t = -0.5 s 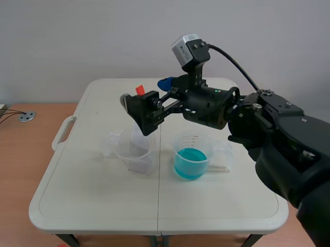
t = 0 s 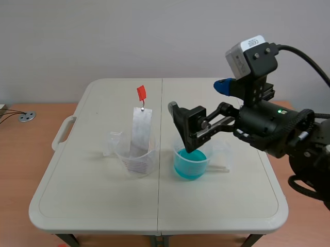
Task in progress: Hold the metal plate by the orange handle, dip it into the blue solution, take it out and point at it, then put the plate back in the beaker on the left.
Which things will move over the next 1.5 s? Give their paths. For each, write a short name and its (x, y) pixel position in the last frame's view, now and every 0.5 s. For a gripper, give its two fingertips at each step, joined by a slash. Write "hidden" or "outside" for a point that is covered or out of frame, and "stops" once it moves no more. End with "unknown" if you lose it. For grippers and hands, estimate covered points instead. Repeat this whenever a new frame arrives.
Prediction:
robot's left gripper: outside outside/(34, 217) (20, 128)/(70, 163) (21, 138)/(73, 179)
robot's right gripper: (177, 104)/(219, 87) (206, 133)/(254, 112) (225, 158)/(277, 135) (226, 157)/(279, 134)

